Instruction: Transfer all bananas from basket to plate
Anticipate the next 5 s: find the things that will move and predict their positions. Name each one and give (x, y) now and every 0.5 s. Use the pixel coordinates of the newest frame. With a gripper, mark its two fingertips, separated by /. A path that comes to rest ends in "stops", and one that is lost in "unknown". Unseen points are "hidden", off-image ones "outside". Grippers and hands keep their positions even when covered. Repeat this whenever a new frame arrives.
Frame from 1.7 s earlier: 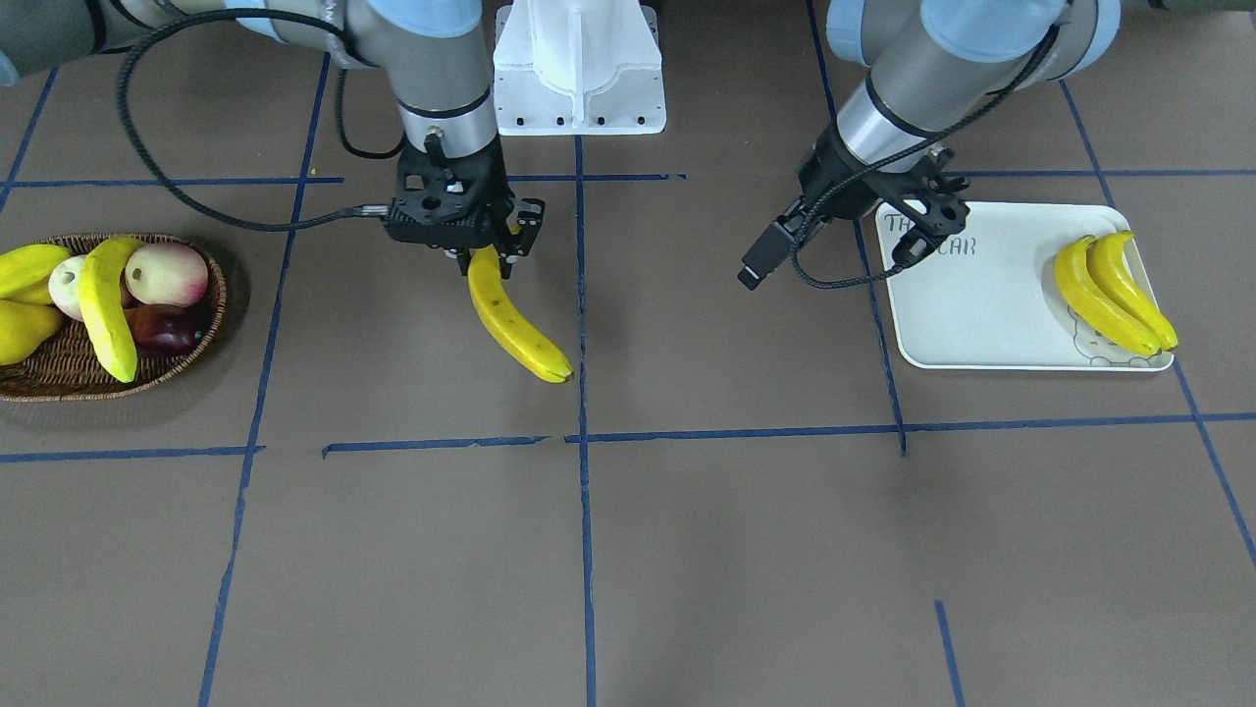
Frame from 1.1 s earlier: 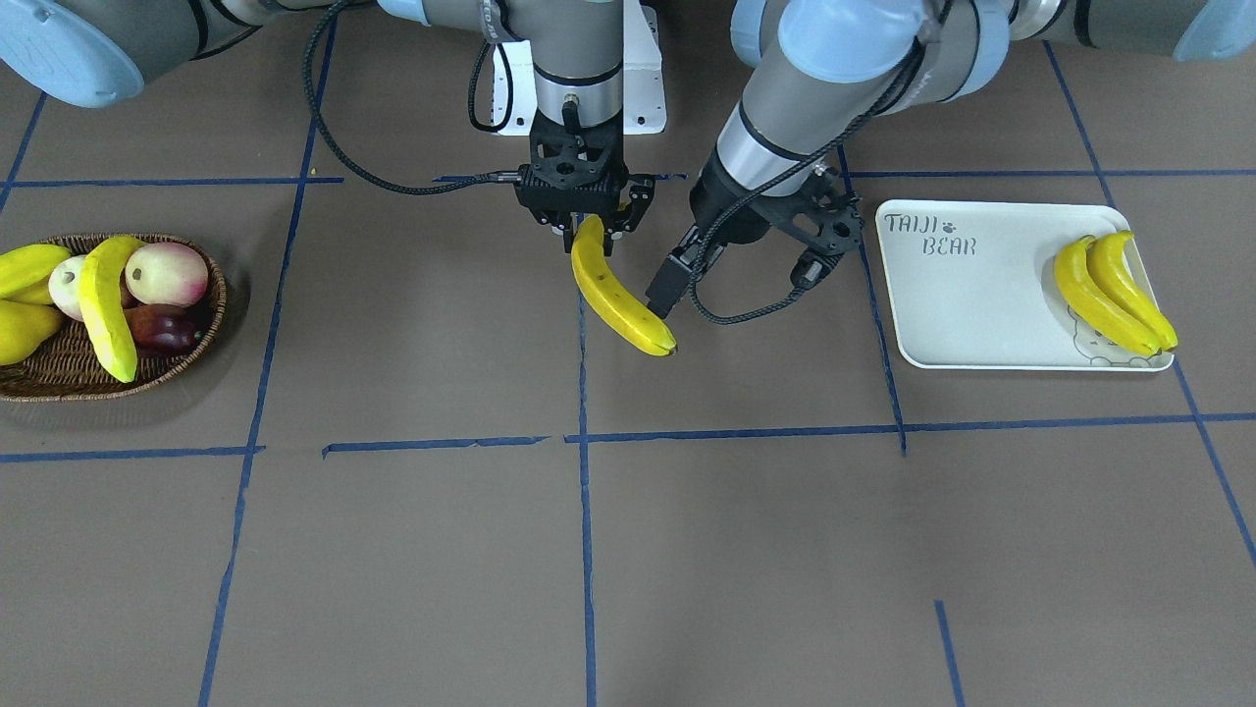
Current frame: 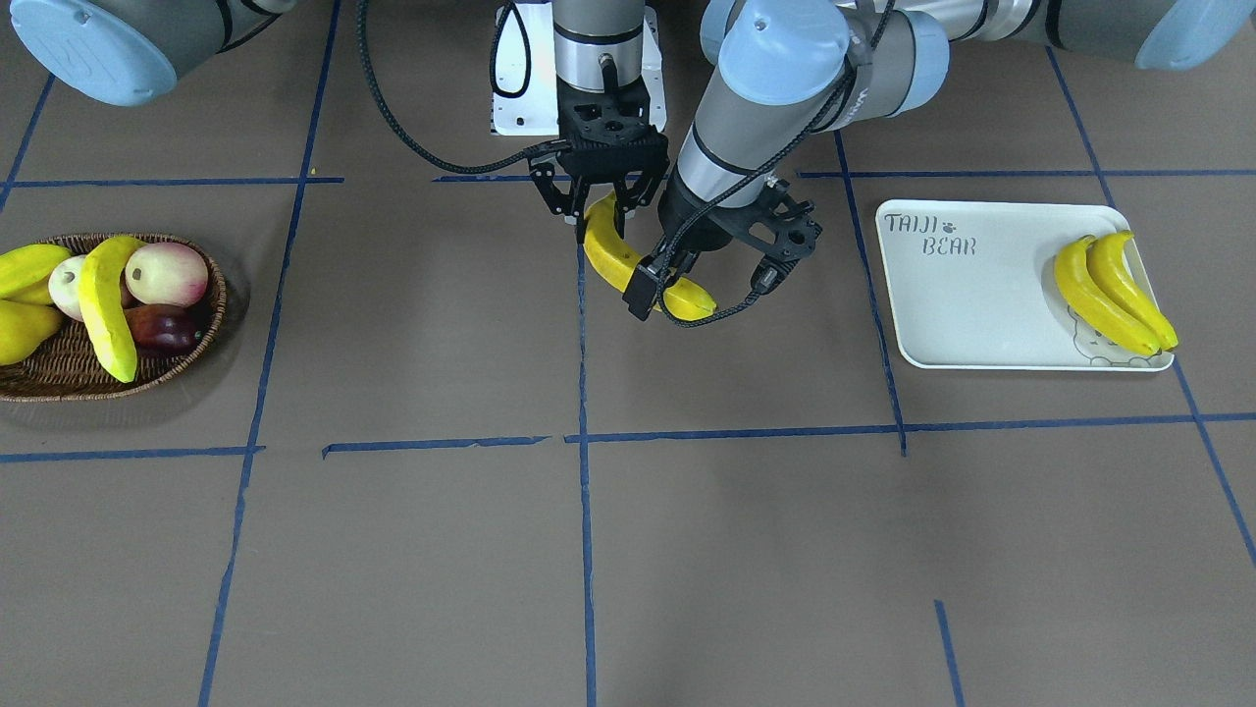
yellow banana: (640, 271) (640, 267) (650, 267) (693, 275) (787, 287) (910, 283) (1039, 276) (1042, 293) (1032, 304) stops
robot's left gripper: (680, 268)/(638, 313) (669, 287)/(650, 308) (669, 289)/(652, 308) (709, 300)/(694, 317) (801, 313)/(787, 330) (947, 289)/(928, 301) (1046, 285)/(1027, 294) (1100, 303)/(1072, 316) (1134, 274)/(1088, 294) (1127, 265)/(1081, 283) (1126, 265)/(1079, 283)
robot's right gripper: (616, 236)/(582, 240) (614, 233)/(580, 237) (613, 223)/(570, 228) (592, 188)/(511, 203) (518, 193)/(433, 212) (381, 248)/(291, 270) (253, 272)/(158, 299) (220, 270)/(125, 299) (201, 259)/(106, 286) (138, 249)/(50, 271) (118, 278)/(54, 289)

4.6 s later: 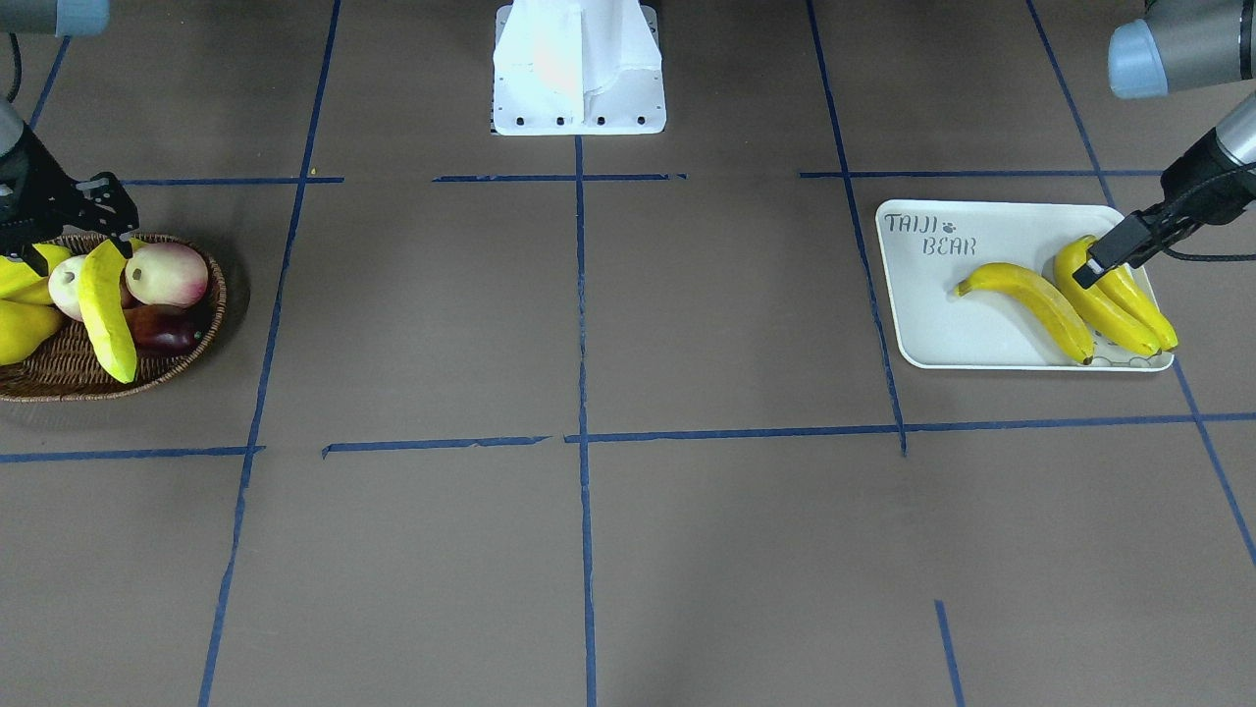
greenish-yellow banana: (104, 308) (104, 308) (104, 308) (104, 305) (106, 288) (206, 280) (330, 273) (452, 262) (561, 241) (611, 226) (618, 226)
robot's left gripper: (1127, 265)/(1080, 283) (1126, 265)/(1079, 283) (1126, 265)/(1079, 283) (1127, 264)/(1080, 283) (1126, 264)/(1080, 282) (1115, 266)/(1067, 279) (1021, 274)/(975, 275) (845, 255)/(801, 258) (710, 235)/(660, 239) (642, 236)/(593, 243) (623, 245)/(590, 252)
robot's right gripper: (129, 252)/(45, 270) (117, 280)/(56, 290) (119, 279)/(70, 286) (124, 277)/(86, 282) (124, 259)/(92, 263) (163, 235)/(129, 242) (310, 250)/(280, 260) (464, 221)/(437, 237) (560, 204)/(532, 221) (606, 186)/(578, 202) (613, 180)/(585, 195)

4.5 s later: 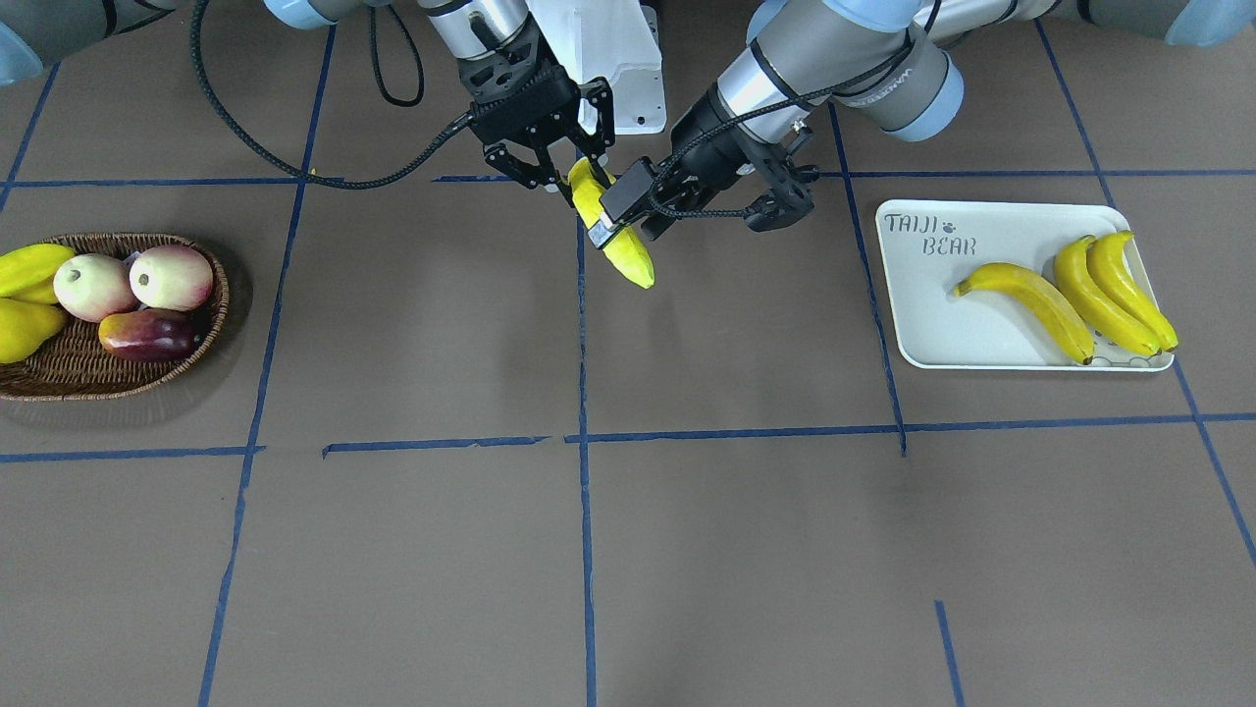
greenish-yellow banana: (610, 226) (617, 226) (624, 226) (696, 242) (834, 275) (929, 285) (953, 280) (931, 282) (909, 285) stops
robot's left gripper: (643, 236)/(594, 243) (625, 244)/(589, 252) (621, 253)/(603, 258) (674, 279)/(659, 286) (839, 321)/(829, 331) (963, 307)/(949, 315) (1012, 295)/(981, 306) (1150, 278)/(1087, 279) outside/(1221, 238) outside outside
robot's right gripper: (605, 187)/(577, 203) (613, 180)/(585, 196) (614, 173)/(579, 193) (599, 149)/(526, 189) (497, 189)/(417, 219) (362, 241)/(276, 268) (235, 271)/(142, 300) (99, 269)/outside outside outside outside

